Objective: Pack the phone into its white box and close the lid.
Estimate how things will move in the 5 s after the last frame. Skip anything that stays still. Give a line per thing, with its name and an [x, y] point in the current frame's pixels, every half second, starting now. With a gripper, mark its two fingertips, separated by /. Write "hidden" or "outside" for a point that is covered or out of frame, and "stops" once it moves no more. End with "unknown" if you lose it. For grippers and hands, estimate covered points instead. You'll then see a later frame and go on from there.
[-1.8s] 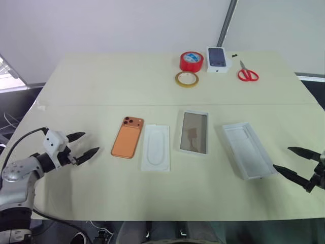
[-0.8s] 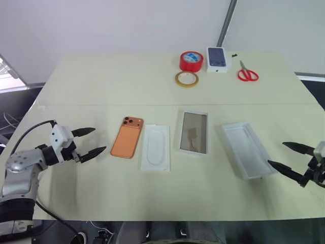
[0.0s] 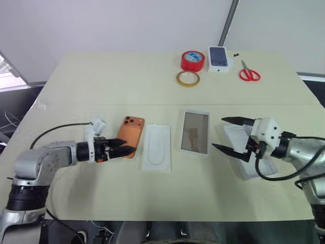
white insert tray: [156, 148] [157, 147] [158, 146] [157, 139] [152, 126] [152, 118] [158, 120] [165, 126] [172, 132] [176, 138] [175, 139]
white box base: [194, 133] [194, 133] [194, 133] [194, 133] [194, 133] [187, 132] [178, 137] [176, 140] stops
left gripper: [127, 142]/[136, 149] [135, 146]/[141, 150] [143, 150]/[146, 151] [148, 149]/[149, 148] [143, 136]/[143, 136] [143, 129]/[144, 129] [149, 131]/[150, 131] [155, 137]/[156, 136] [162, 143]/[162, 142] [164, 141]/[166, 140] [140, 126]/[148, 135]
right gripper: [221, 119]/[212, 144] [220, 118]/[210, 142] [218, 117]/[208, 141] [212, 119]/[202, 142] [192, 140]/[188, 153] [177, 151]/[176, 156] [171, 150]/[170, 165] [184, 140]/[181, 162] [210, 127]/[203, 146] [205, 126]/[198, 145] [179, 131]/[178, 136]

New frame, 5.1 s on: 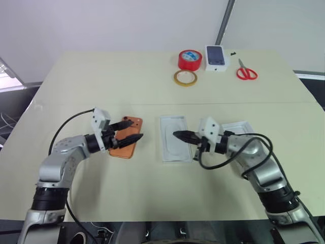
white box lid with phone picture: [249, 150] [247, 148] [247, 148] [247, 148] [247, 148] [247, 148] [247, 148] [247, 148] [246, 148] [244, 146] [241, 145]
left gripper: [134, 122]/[143, 134] [133, 129]/[141, 143] [133, 130]/[141, 143] [125, 129]/[131, 135] [118, 128]/[121, 127] [120, 132]/[124, 130] [121, 134]/[126, 132] [128, 136]/[134, 135] [134, 138]/[139, 137] [131, 138]/[135, 137] [129, 139]/[131, 138]
right gripper: [173, 133]/[173, 134] [172, 149]/[172, 151] [167, 144]/[167, 146] [154, 139]/[154, 141] [142, 134]/[142, 136] [138, 134]/[138, 136] stops

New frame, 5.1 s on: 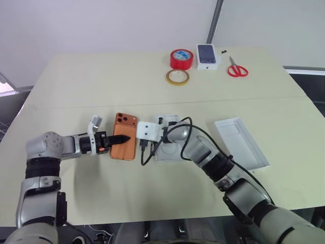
orange phone: [124, 136] [121, 130] [128, 131] [129, 130] [132, 122] [134, 113] [141, 122] [150, 130] [152, 131] [154, 132] [156, 132]
white insert tray: [170, 138] [170, 138] [173, 138] [172, 138] [164, 135] [156, 133] stops
white box base: [170, 138] [170, 138] [173, 139] [172, 138] [164, 136] [156, 133] stops
left gripper: [129, 139]/[131, 138] [126, 132]/[127, 131] [133, 133]/[134, 132] [135, 132]/[136, 131] [137, 123]/[138, 122] [139, 115]/[140, 114] [146, 124]/[147, 123] [157, 126]/[159, 125] [157, 128]/[161, 127] [151, 131]/[155, 130] [144, 126]/[146, 124]
right gripper: [137, 135]/[137, 136] [144, 119]/[141, 131] [169, 151]/[171, 171] [169, 156]/[170, 168] [161, 154]/[161, 162] [153, 152]/[152, 155] [166, 136]/[165, 149] [180, 130]/[177, 143] [181, 130]/[178, 142] [179, 130]/[175, 143] [177, 131]/[174, 142]

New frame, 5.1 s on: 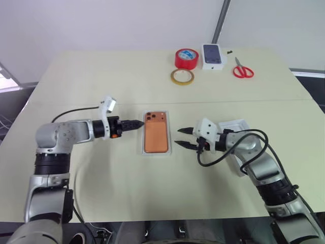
orange phone: [156, 132] [157, 132] [177, 137] [190, 139] [194, 139] [200, 142] [205, 145] stops
white insert tray: [156, 133] [156, 133] [177, 137] [190, 139] [194, 140] [200, 142] [205, 145] stops
white box base: [156, 133] [156, 133] [177, 138] [190, 140] [194, 140] [200, 143] [205, 146] stops
white box lid with phone picture: [246, 148] [246, 148] [250, 150] [250, 150] [250, 150] [250, 150] [251, 150] [252, 149] stops
left gripper: [143, 124]/[144, 123] [139, 128]/[140, 128] [161, 136]/[163, 136] [175, 139]/[176, 139] [178, 138]/[179, 139] [184, 142]/[185, 143] [187, 144]/[188, 145] [175, 137]/[176, 138] [161, 125]/[166, 131] [145, 115]/[155, 132] [148, 117]/[153, 140]
right gripper: [177, 131]/[174, 141] [175, 134]/[175, 135] [180, 132]/[181, 133] [193, 136]/[194, 137] [207, 141]/[207, 143] [215, 145]/[215, 146] [221, 145]/[222, 147] [226, 135]/[225, 138] [236, 123]/[227, 133] [249, 125]/[229, 138] [244, 134]/[227, 144]

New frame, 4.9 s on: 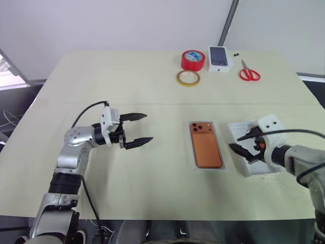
white box lid with phone picture: [253, 149] [253, 149] [253, 149] [253, 149] [253, 149] [253, 149] [251, 146] [242, 115] [211, 127] [180, 140] [182, 142]
left gripper: [147, 115]/[153, 138] [149, 125]/[152, 148] [151, 128]/[155, 152] [153, 130]/[156, 155] [154, 132]/[156, 157] [155, 135]/[156, 161] [156, 135]/[157, 162] [156, 133]/[158, 158] [157, 129]/[159, 144] [158, 124]/[160, 130] [167, 131]/[168, 132]
right gripper: [246, 134]/[229, 144] [239, 135]/[220, 144] [239, 144]/[220, 150] [241, 146]/[222, 152] [242, 147]/[222, 152] [242, 148]/[223, 154] [235, 150]/[233, 152] [227, 116]/[225, 117] [202, 130]/[200, 130] [178, 144]/[176, 142] [186, 142]/[182, 142]

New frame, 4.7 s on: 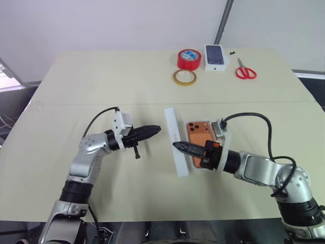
white box lid with phone picture: [177, 142] [185, 142] [193, 142] [198, 147] [199, 149] [201, 148] [205, 145] [207, 144] [208, 145] stops
left gripper: [160, 127]/[161, 129] [172, 134]/[173, 135] [184, 140]/[185, 141] [180, 145]/[181, 146] [170, 151]/[171, 153] [181, 146]/[182, 147] [185, 138]/[186, 139] [188, 135]/[189, 136] [185, 126]/[186, 127] [190, 126]/[191, 127] [177, 118]/[185, 127]
right gripper: [174, 145]/[172, 143] [195, 139]/[188, 141] [215, 134]/[204, 138] [220, 128]/[209, 133] [222, 127]/[217, 130] [221, 135]/[220, 136] [219, 137]/[218, 138] [221, 135]/[220, 136] [225, 133]/[224, 134] [218, 144]/[217, 145] [220, 131]/[210, 138]

